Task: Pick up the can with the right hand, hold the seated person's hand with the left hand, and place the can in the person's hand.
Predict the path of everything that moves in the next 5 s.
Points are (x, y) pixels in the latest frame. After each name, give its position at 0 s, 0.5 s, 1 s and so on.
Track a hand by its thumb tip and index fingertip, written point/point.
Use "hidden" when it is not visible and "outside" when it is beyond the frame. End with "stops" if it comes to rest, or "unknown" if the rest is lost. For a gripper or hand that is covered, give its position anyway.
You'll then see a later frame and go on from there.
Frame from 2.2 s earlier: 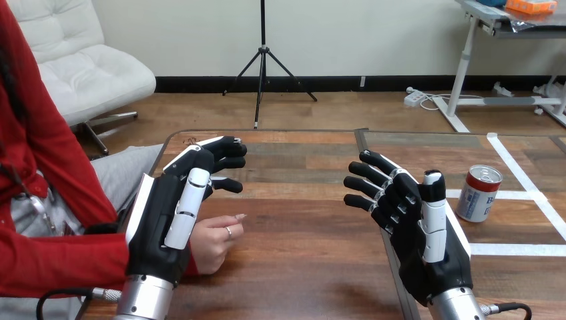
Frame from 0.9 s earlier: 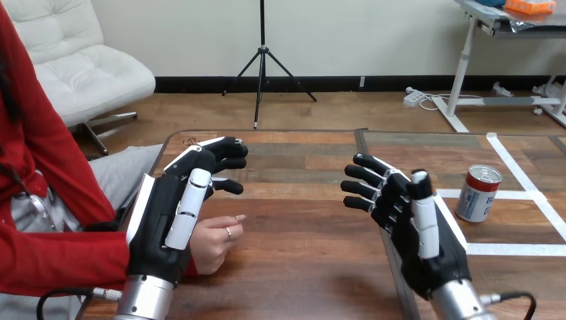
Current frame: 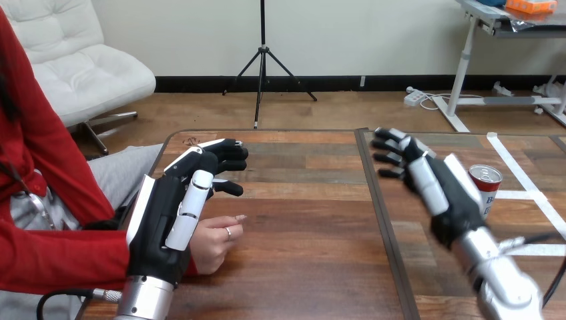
right robot hand: (402, 141)/(376, 133) (414, 118)/(402, 112) (428, 102)/(426, 100) (432, 92)/(442, 90) (437, 83)/(458, 80) (442, 84)/(479, 75) (437, 111)/(490, 81) (437, 130)/(495, 91) (438, 146)/(500, 101) (440, 160)/(503, 113) (441, 175)/(499, 132)

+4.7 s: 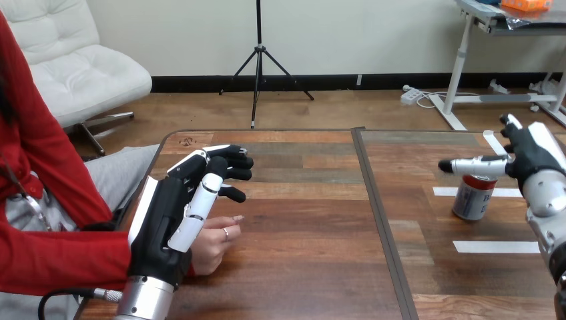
red and silver can: (478, 193) (478, 193) (478, 193) (472, 194) (466, 197) (460, 202) (457, 205) (456, 206) (455, 208) (448, 207) (441, 206)
left robot hand: (218, 160)/(247, 151) (218, 161)/(247, 154) (219, 162)/(248, 157) (220, 162)/(250, 162) (220, 163)/(251, 166) (220, 163)/(251, 169) (218, 164)/(250, 171) (217, 163)/(249, 171) (217, 163)/(249, 171) (214, 161)/(241, 166) (212, 159)/(233, 161)
right robot hand: (440, 165)/(503, 118) (441, 181)/(496, 141) (443, 194)/(493, 158) (442, 206)/(487, 166) (439, 212)/(481, 171) (434, 214)/(475, 174) (432, 213)/(470, 177) (432, 208)/(465, 178) (428, 204)/(460, 179) (422, 202)/(450, 177) (417, 201)/(440, 175)

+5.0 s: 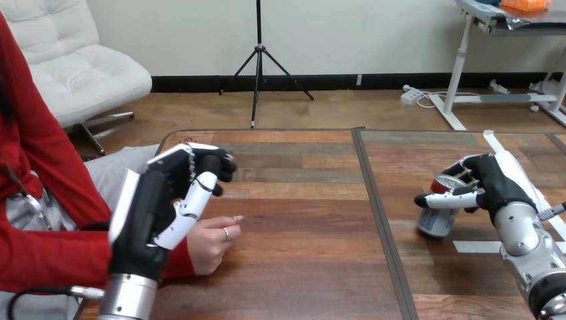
red and silver can: (441, 206) (432, 201) (423, 196) (413, 187) (407, 178) (402, 171) (399, 170) stops
left robot hand: (212, 159)/(233, 161) (213, 165)/(222, 158) (213, 171)/(212, 154) (215, 184)/(203, 150) (213, 209)/(192, 149) (211, 236)/(189, 162) (208, 260)/(191, 180) (203, 277)/(191, 199) (200, 282)/(192, 204) (187, 287)/(189, 208) (179, 285)/(180, 217)
right robot hand: (417, 201)/(440, 175) (407, 196)/(429, 170) (397, 191)/(417, 164) (387, 185)/(403, 156) (381, 176)/(396, 147) (376, 170)/(391, 141) (373, 170)/(388, 140) (372, 171)/(386, 141) stops
person's hand: (242, 217)/(239, 229) (242, 217)/(239, 229) (242, 217)/(239, 229) (243, 217)/(239, 229) (244, 217)/(242, 229) (246, 217)/(242, 230) (248, 220)/(244, 232) (254, 225)/(248, 237) (258, 228)/(252, 240) stops

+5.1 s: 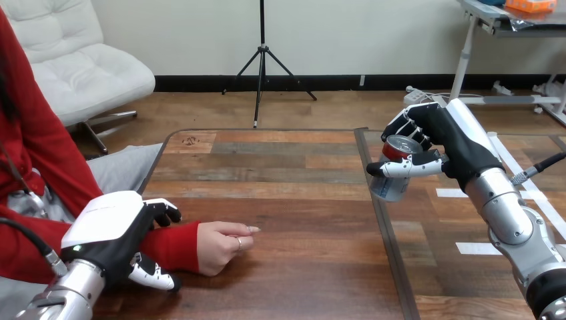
red and silver can: (395, 168) (395, 168) (396, 167) (396, 167) (396, 167) (392, 166) (377, 170) (358, 175) (341, 180) (327, 185) (313, 187)
left robot hand: (178, 285)/(178, 218) (181, 284)/(181, 224) (189, 278)/(187, 225) (191, 276)/(188, 224) (193, 273)/(188, 223) (194, 273)/(188, 223) (199, 266)/(191, 215) (205, 257)/(195, 206) (211, 248)/(199, 196) (216, 239)/(202, 186) (221, 234)/(207, 182)
right robot hand: (368, 168)/(383, 138) (368, 168)/(383, 138) (369, 167)/(384, 137) (369, 167)/(384, 137) (368, 166)/(383, 136) (365, 165)/(381, 135) (350, 169)/(365, 139) (333, 173)/(346, 144) (316, 178)/(330, 149) (302, 183)/(316, 154) (288, 188)/(301, 157)
person's hand: (259, 230)/(252, 240) (261, 231)/(254, 242) (264, 233)/(256, 245) (266, 235)/(258, 246) (267, 235)/(260, 246) (267, 231)/(261, 244) (268, 215)/(275, 236) (269, 195)/(293, 227) (271, 179)/(307, 219) (274, 170)/(315, 213) (278, 167)/(320, 211)

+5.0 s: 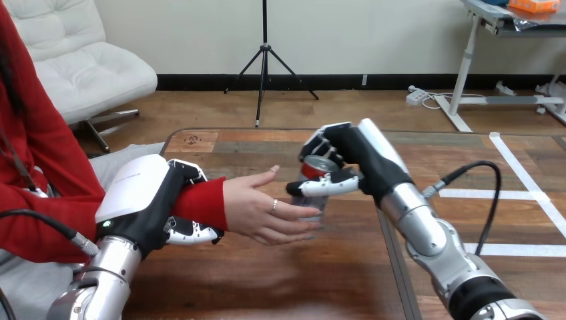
red and silver can: (313, 187) (297, 185) (291, 181) (288, 176) (285, 169) (285, 167) (285, 162) (283, 156) (288, 152) (296, 155) (306, 163)
left robot hand: (221, 234)/(207, 182) (225, 233)/(210, 181) (227, 232)/(211, 181) (229, 232)/(212, 181) (231, 232)/(213, 180) (233, 232)/(215, 180) (242, 225)/(217, 174) (252, 216)/(220, 168) (262, 204)/(228, 163) (268, 194)/(236, 160) (270, 191)/(238, 141)
right robot hand: (288, 188)/(301, 157) (270, 187)/(282, 156) (263, 183)/(276, 152) (259, 179)/(272, 147) (256, 174)/(269, 141) (257, 172)/(269, 138) (256, 168)/(265, 130) (255, 164)/(260, 121) (260, 157)/(261, 114) (280, 141)/(270, 117) (296, 146)/(283, 123)
person's hand: (278, 167)/(320, 211) (278, 168)/(322, 210) (275, 166)/(314, 202) (273, 163)/(306, 194) (269, 157)/(304, 187) (269, 155)/(304, 184) (268, 148)/(305, 181) (267, 139)/(307, 177) (273, 127)/(314, 176) (284, 128)/(322, 172) (297, 137)/(331, 178)

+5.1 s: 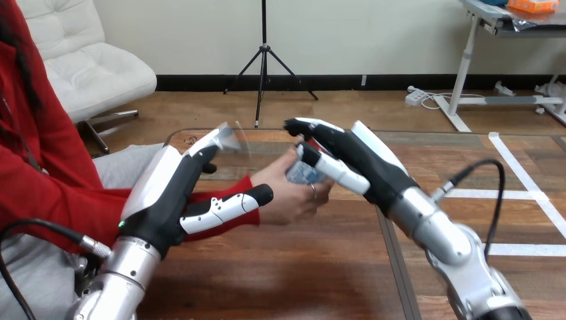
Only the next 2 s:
red and silver can: (309, 164) (305, 183) (274, 197) (230, 201) hidden
left robot hand: (271, 191)/(239, 137) (262, 180)/(226, 109) (238, 171)/(221, 115) (217, 165)/(216, 124) (213, 165)/(219, 129)
right robot hand: (299, 148)/(286, 125) (318, 163)/(304, 129) (344, 169)/(322, 128) (367, 182)/(334, 136) (383, 194)/(343, 146)
person's hand: (300, 139)/(333, 179) (302, 158)/(326, 198) (272, 173)/(293, 211) (225, 182)/(249, 213) (195, 186)/(216, 210)

